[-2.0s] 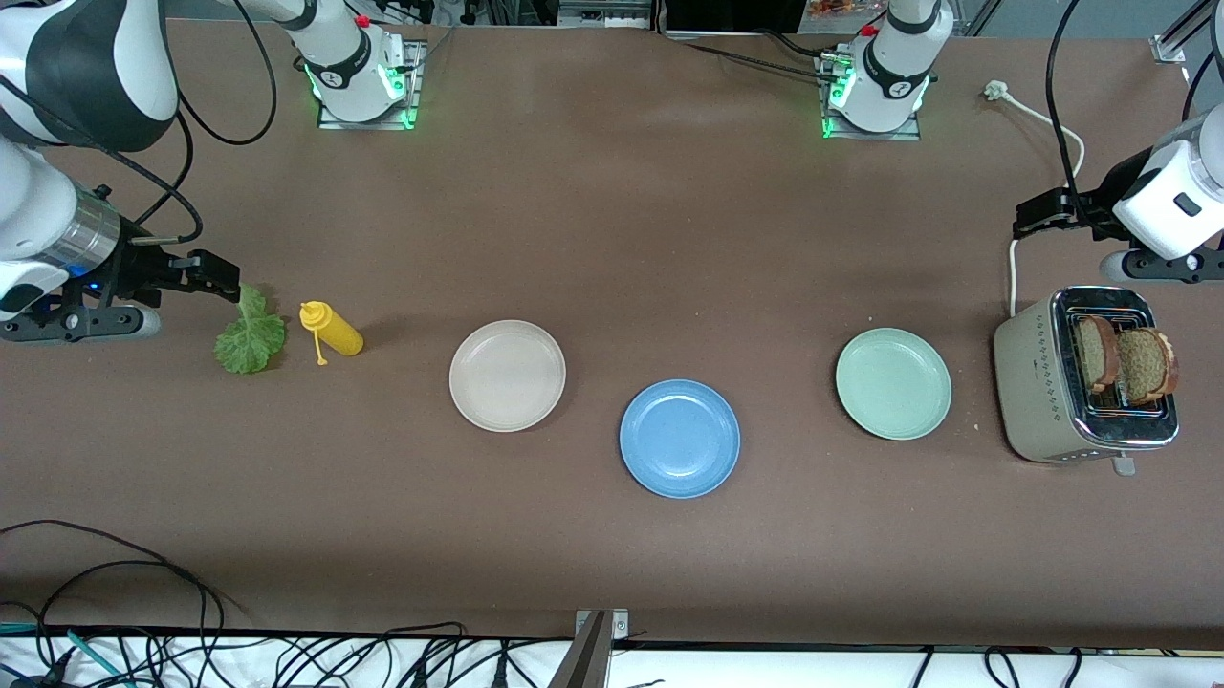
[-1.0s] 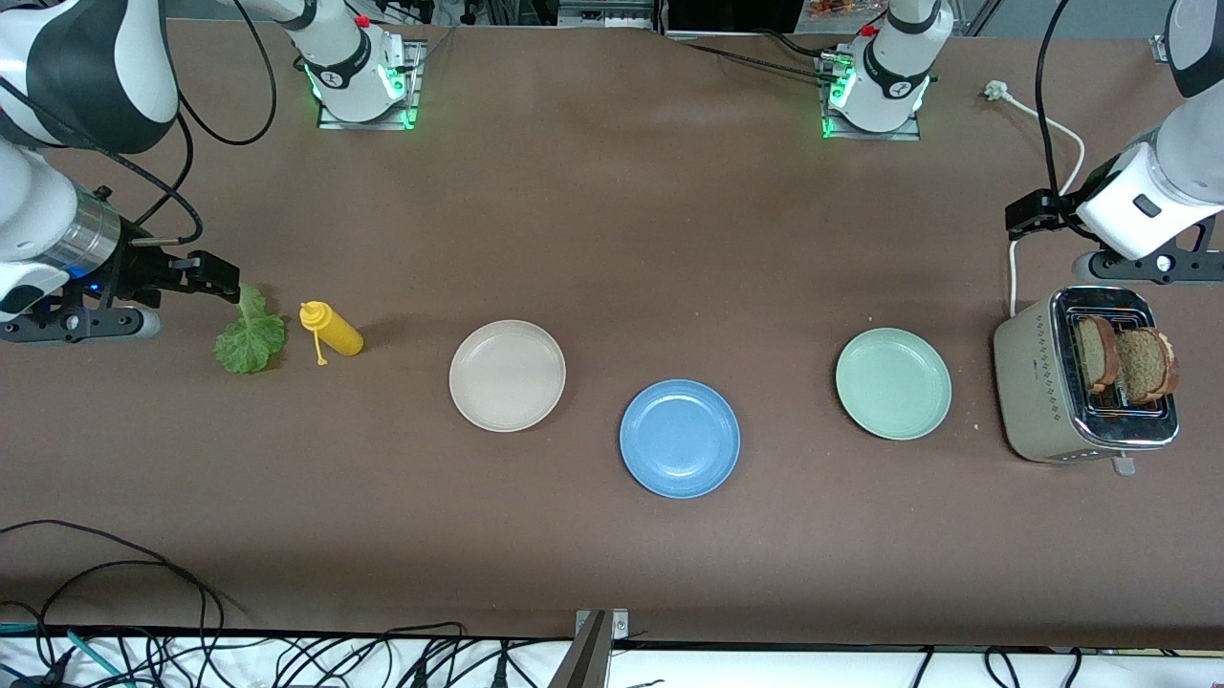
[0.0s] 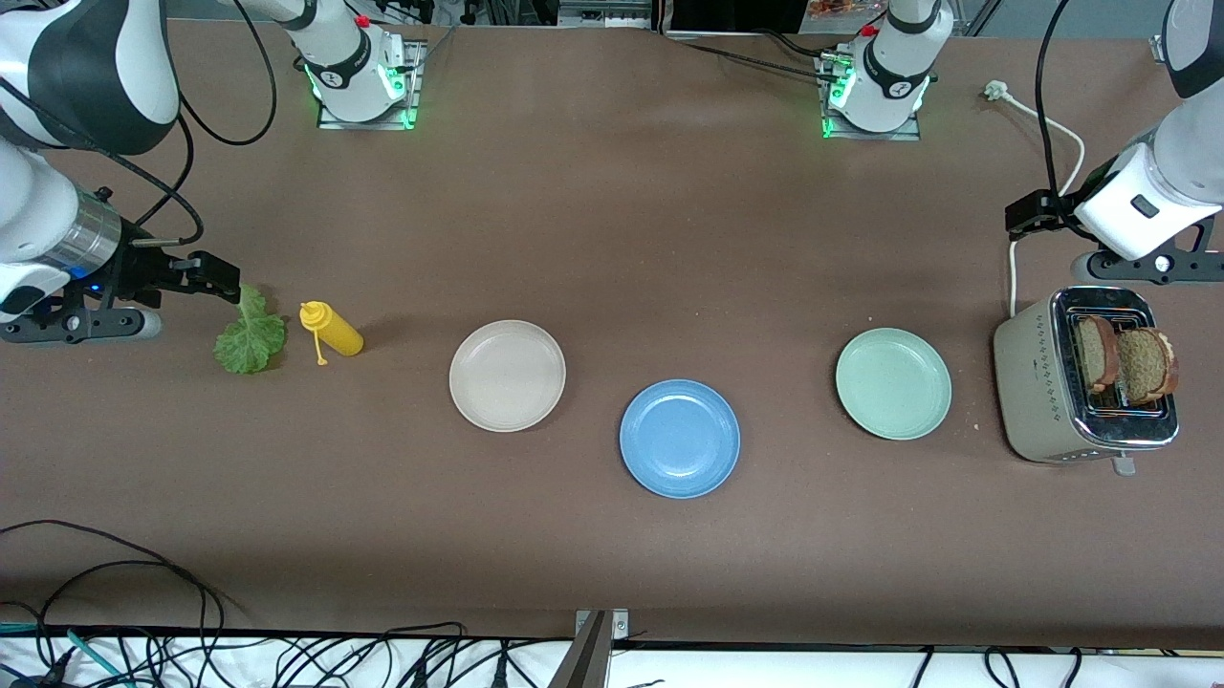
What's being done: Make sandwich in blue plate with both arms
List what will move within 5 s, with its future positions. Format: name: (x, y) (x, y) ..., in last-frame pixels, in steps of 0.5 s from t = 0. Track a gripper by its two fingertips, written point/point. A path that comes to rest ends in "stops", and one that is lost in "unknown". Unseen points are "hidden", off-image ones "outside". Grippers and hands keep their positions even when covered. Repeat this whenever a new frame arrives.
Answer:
bread slice: (1094, 357) (1094, 357) (1094, 357) (1094, 357) (1094, 357) (1094, 357) (1095, 354) (1092, 341) (1076, 317) (1029, 305) (941, 310)
robot's left gripper: (1015, 232)/(1094, 234) (1038, 236)/(1116, 235) (1067, 282)/(1140, 281) (1064, 335)/(1130, 339) (1075, 346)/(1139, 351) (1080, 350)/(1111, 352) (1091, 349)/(1099, 350) (1109, 318)/(1115, 319) (1119, 283)/(1126, 284) (1055, 290)/(1061, 291) (968, 300)/(972, 301)

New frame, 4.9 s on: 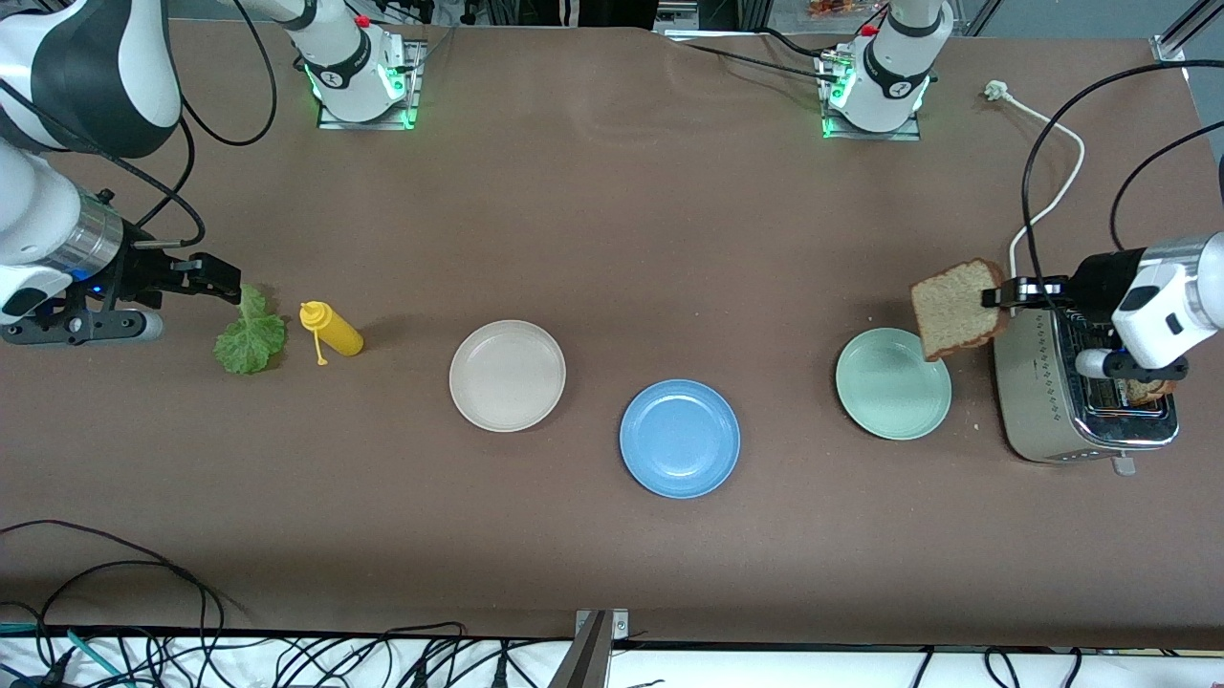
bread slice: (958, 310) (897, 313) (845, 333) (793, 354) (742, 373) (714, 384) (686, 394) (660, 404) (667, 410) (680, 418) (679, 417)
robot's left gripper: (986, 297)/(991, 297) (928, 303)/(932, 303) (919, 304)/(922, 304) (860, 322)/(864, 322) (762, 371)/(765, 370) (699, 402)/(703, 401) (685, 396)/(688, 397) (679, 395)/(682, 396) (689, 402)/(692, 403) (705, 410)/(708, 411) (704, 409)/(707, 410)

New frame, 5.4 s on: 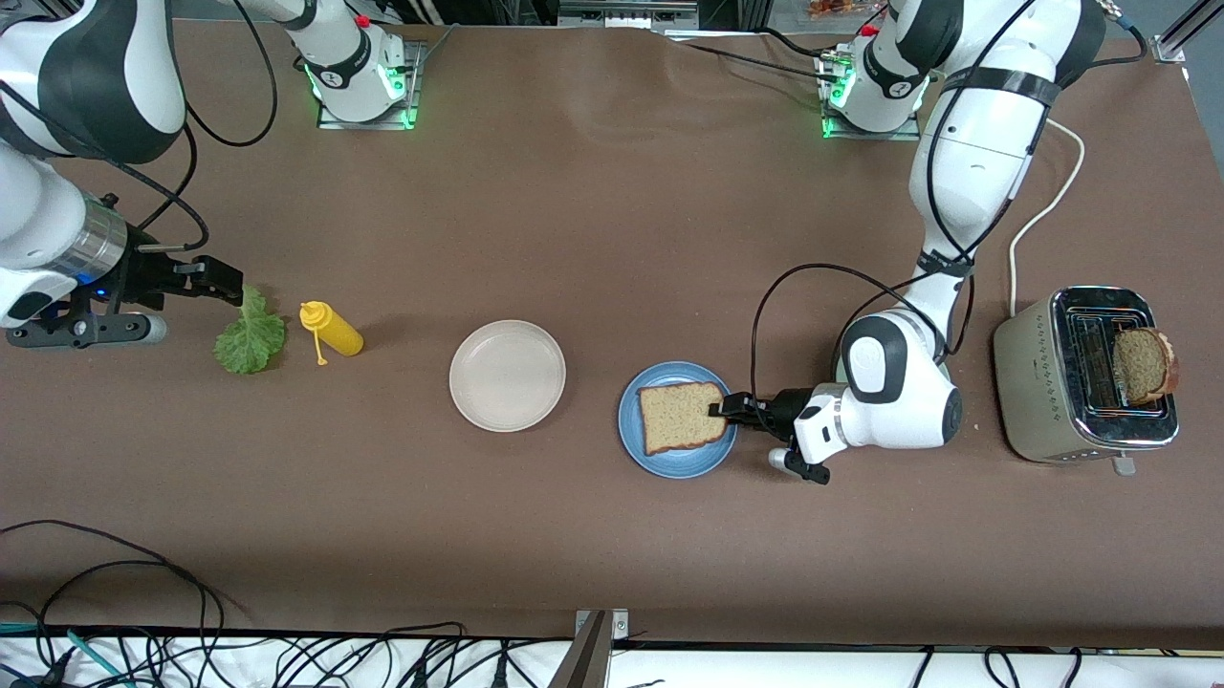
bread slice: (681, 417) (701, 415) stops
blue plate: (677, 420) (695, 415) stops
robot's left gripper: (710, 410)/(723, 416) (714, 405)/(743, 421) (725, 408)/(753, 424) (730, 400)/(761, 414) (802, 366)/(847, 385) (920, 335)/(977, 352) (1005, 292)/(1075, 309) (1044, 232)/(1123, 240) (1008, 214)/(1086, 212) (1019, 216)/(1095, 211) (1039, 213)/(1115, 206)
robot's right gripper: (163, 303)/(235, 299) (131, 308)/(202, 304) (124, 312)/(192, 307) (130, 312)/(195, 307) (148, 322)/(209, 312) (176, 329)/(232, 316) (210, 331)/(260, 315) (228, 337)/(273, 318) (237, 335)/(267, 321) (252, 329)/(255, 328) (252, 330)/(254, 330)

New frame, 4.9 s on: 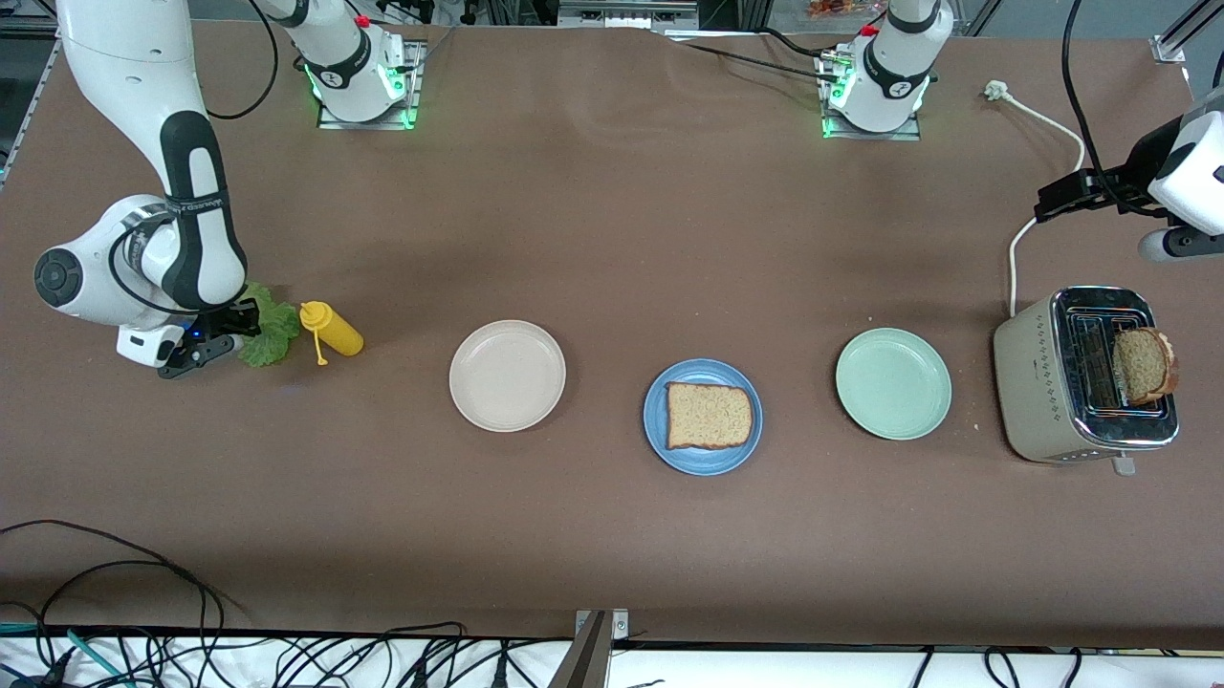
green lettuce leaf: (266, 327) (264, 333) (252, 334) (245, 330) (267, 325) (345, 316) (452, 317) (562, 328) (630, 361) (682, 378) (699, 395)
robot's left gripper: (1039, 214)/(1115, 206) (1038, 213)/(1114, 206) (1058, 201)/(1136, 192) (1046, 187)/(1126, 178) stops
robot's right gripper: (252, 329)/(255, 328) (252, 337)/(253, 337) (237, 340)/(238, 339) (215, 334)/(216, 333) (229, 331)/(231, 329) (326, 320)/(328, 320) (423, 317)/(425, 316) (544, 325)/(546, 325) (617, 361)/(619, 361) (670, 373)/(672, 373) (689, 390)/(691, 390)

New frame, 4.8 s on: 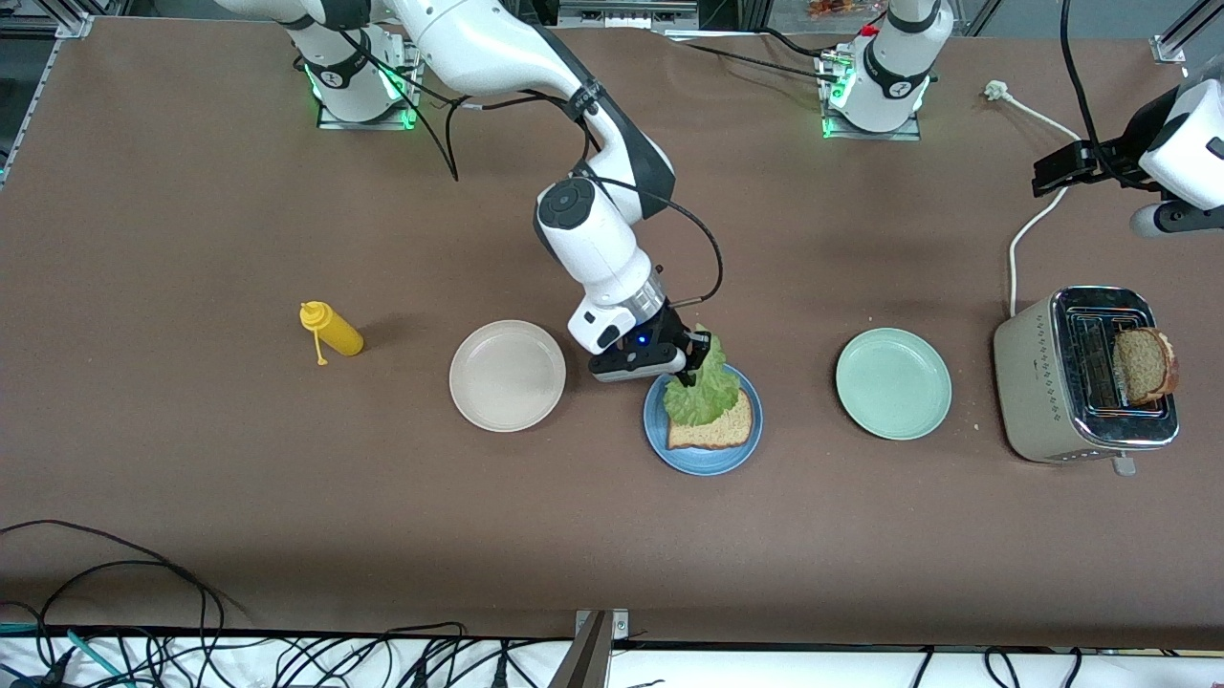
green lettuce leaf: (702, 386) (696, 404) (689, 410) (687, 413) (689, 414) (692, 414) (689, 421) stops
robot's right gripper: (689, 382)/(691, 381) (683, 398)/(686, 398) (677, 406)/(679, 406) (674, 409)/(676, 409) (684, 407)/(686, 407) (681, 411)/(683, 410) (677, 411)/(690, 410) (671, 407)/(700, 405) (657, 378)/(706, 375) (573, 338)/(633, 332) (451, 314)/(514, 302)

